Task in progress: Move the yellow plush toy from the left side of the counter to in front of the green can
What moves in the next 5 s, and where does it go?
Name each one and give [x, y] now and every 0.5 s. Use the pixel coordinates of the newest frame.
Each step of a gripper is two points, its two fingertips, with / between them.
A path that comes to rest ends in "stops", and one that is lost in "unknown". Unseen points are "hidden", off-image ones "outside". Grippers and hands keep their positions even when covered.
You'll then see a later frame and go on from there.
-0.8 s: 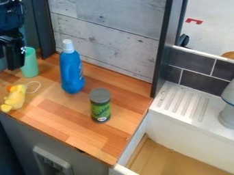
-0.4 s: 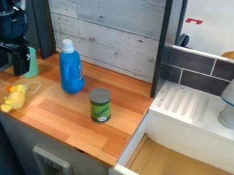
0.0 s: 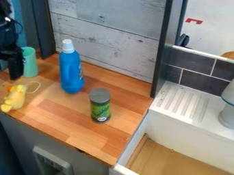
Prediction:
yellow plush duck toy: [15, 97] [15, 97] [15, 96] [15, 75] [36, 86] [59, 108] [75, 121] [85, 136] [90, 137] [94, 138] [97, 138]
black robot gripper: [16, 78]/[0, 70] [20, 96]/[1, 90] [21, 101]/[3, 95] [21, 80]/[4, 75] [39, 93]/[24, 86] [60, 117]/[47, 107] [71, 132]/[63, 120] [81, 144]/[73, 131] [80, 134]/[69, 119] [79, 124]/[65, 107] [80, 96]/[63, 80]

